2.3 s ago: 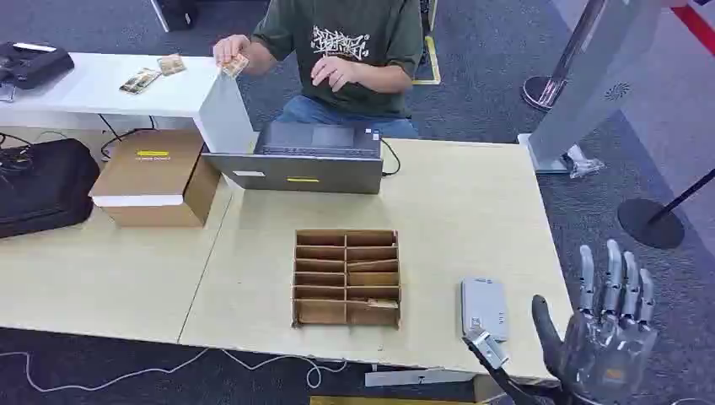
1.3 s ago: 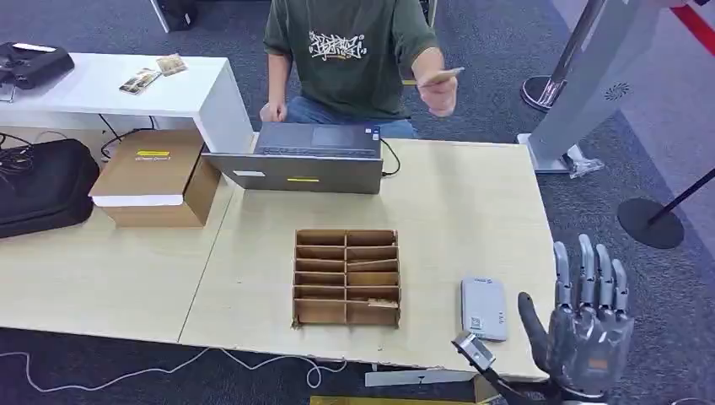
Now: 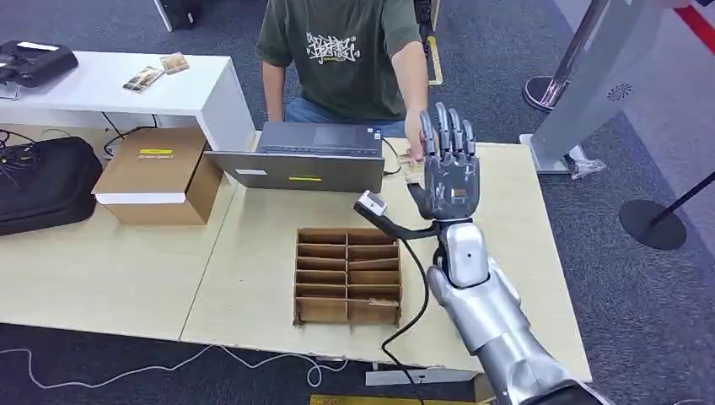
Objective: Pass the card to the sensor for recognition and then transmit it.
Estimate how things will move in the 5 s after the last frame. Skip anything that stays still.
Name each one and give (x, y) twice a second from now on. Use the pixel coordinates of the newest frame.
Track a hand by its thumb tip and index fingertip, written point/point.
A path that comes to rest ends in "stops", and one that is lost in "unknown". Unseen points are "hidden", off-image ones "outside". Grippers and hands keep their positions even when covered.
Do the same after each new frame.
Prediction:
yellow-brown printed card: (417, 173) (412, 165) (412, 159) (412, 158) (417, 152) (464, 161) (491, 174) (496, 191) (501, 228) (506, 265) (500, 289)
robot hand: (412, 186)/(425, 113) (408, 178)/(416, 121) (410, 167)/(411, 136) (412, 163)/(412, 147) (427, 157)/(433, 144) (478, 167)/(488, 160) (507, 180)/(519, 177) (511, 197)/(522, 194) (516, 234)/(527, 230) (521, 271)/(533, 267) (515, 293)/(526, 288)
human hand on the right: (413, 160)/(421, 167) (407, 154)/(417, 160) (405, 149)/(415, 155) (406, 147)/(416, 152) (406, 160)/(416, 170) (403, 163)/(410, 174) stops

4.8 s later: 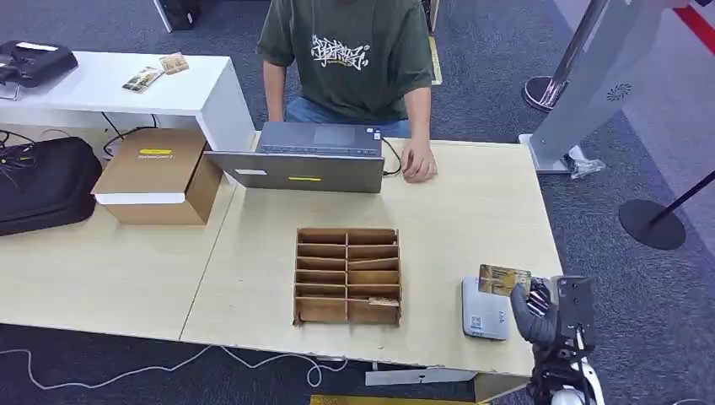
yellow-brown printed card: (505, 281) (494, 296) (489, 302) (486, 305) (484, 307) (477, 307) (476, 296) (502, 260) (548, 238) (630, 200) (548, 153)
robot hand: (520, 286)/(532, 282) (509, 299)/(519, 293) (503, 303)/(513, 297) (501, 303)/(509, 297) (498, 303)/(505, 297) (491, 303)/(499, 297) (490, 294)/(497, 286) (518, 263)/(525, 252) (558, 243)/(569, 235) (635, 206)/(650, 198) (551, 157)/(562, 145)
human hand on the right: (402, 164)/(407, 176) (402, 164)/(407, 176) (402, 164)/(406, 176) (401, 164)/(405, 176) (400, 164)/(405, 176) (400, 164)/(404, 176) (400, 164)/(404, 176) (402, 162)/(406, 173) (409, 152)/(410, 161) (422, 126)/(419, 134) (441, 120)/(434, 128)

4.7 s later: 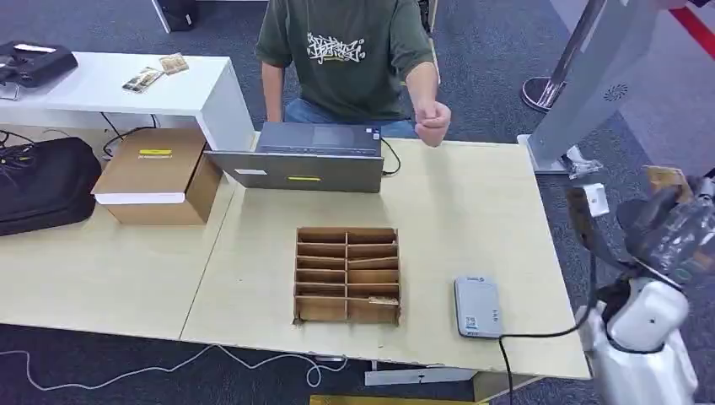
yellow-brown printed card: (668, 185) (488, 136) (462, 111) (442, 92) (376, 66) (257, 47) (204, 72) stops
robot hand: (673, 190)/(688, 181) (489, 140)/(498, 128) (464, 117)/(470, 103) (447, 108)/(452, 81) (443, 118)/(452, 66) (453, 124)/(469, 57) (486, 124)/(509, 57) (519, 149)/(550, 85) (553, 171)/(589, 107) (589, 191)/(635, 126) (614, 218)/(667, 153)
human hand on the right: (427, 115)/(423, 123) (448, 122)/(439, 131) (445, 103)/(440, 112) (440, 88)/(439, 99) (379, 68)/(378, 79) (268, 53)/(262, 57) (219, 69)/(209, 67) (221, 67)/(209, 59) (322, 102)/(321, 106) (388, 146)/(394, 156) (388, 164)/(392, 171)

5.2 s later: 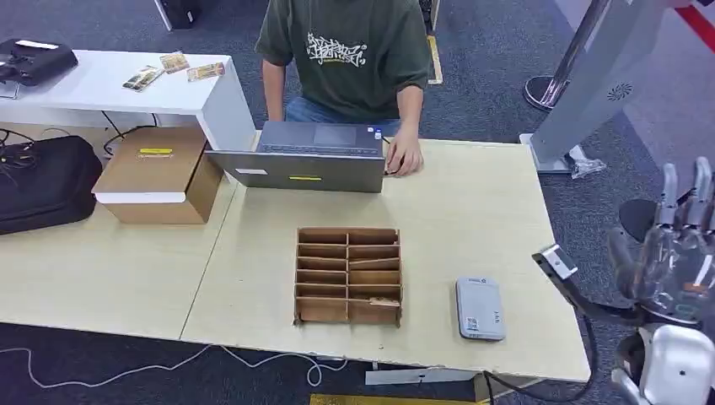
robot hand: (616, 230)/(669, 167) (587, 252)/(640, 187) (539, 259)/(586, 193) (500, 271)/(535, 204) (479, 297)/(499, 227) (458, 322)/(463, 249) (432, 341)/(435, 269) (410, 347)/(415, 277) (400, 333)/(412, 263) (402, 333)/(415, 265) (394, 333)/(406, 267)

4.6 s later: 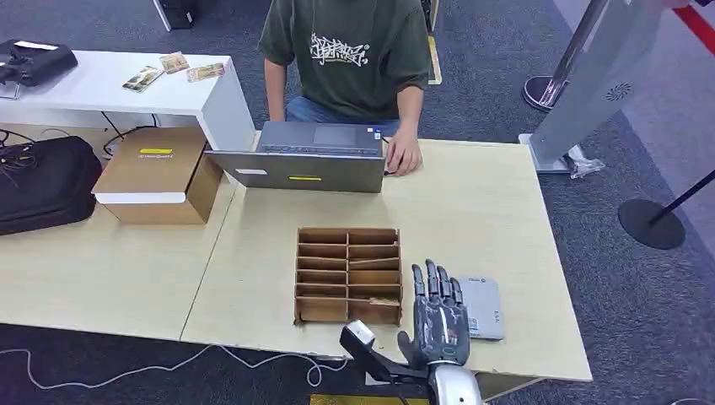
robot hand: (402, 333)/(416, 266) (392, 333)/(404, 268) (384, 331)/(394, 268) (384, 328)/(396, 266) (388, 330)/(398, 268) (388, 332)/(392, 271) (389, 334)/(386, 274) (390, 328)/(384, 267) (393, 318)/(387, 254) (388, 320)/(380, 260) (391, 325)/(383, 267)

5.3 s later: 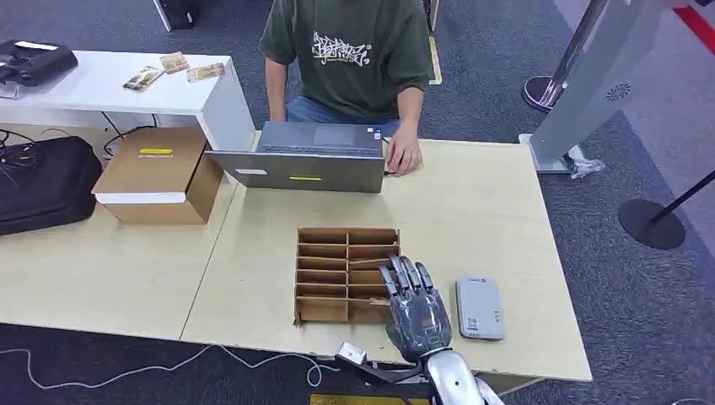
yellow-brown printed card: (383, 303) (383, 303) (406, 283) (429, 263) (451, 243) (475, 223) (498, 203) (496, 167) (434, 117) (414, 110) (343, 78)
robot hand: (390, 324)/(382, 267) (390, 312)/(387, 284) (413, 291)/(413, 269) (435, 270)/(439, 254) (458, 249)/(465, 238) (483, 230)/(492, 221) (508, 211)/(519, 203) (507, 175)/(519, 167) (438, 126)/(449, 115) (419, 119)/(429, 106) (406, 133)/(429, 91)
human hand on the right: (388, 164)/(392, 171) (388, 164)/(392, 171) (388, 164)/(392, 171) (388, 164)/(392, 171) (388, 164)/(392, 171) (405, 153)/(404, 161) (423, 141)/(415, 150) (443, 135)/(432, 145) (421, 115)/(418, 130) (408, 105)/(407, 121) (347, 78)/(343, 90)

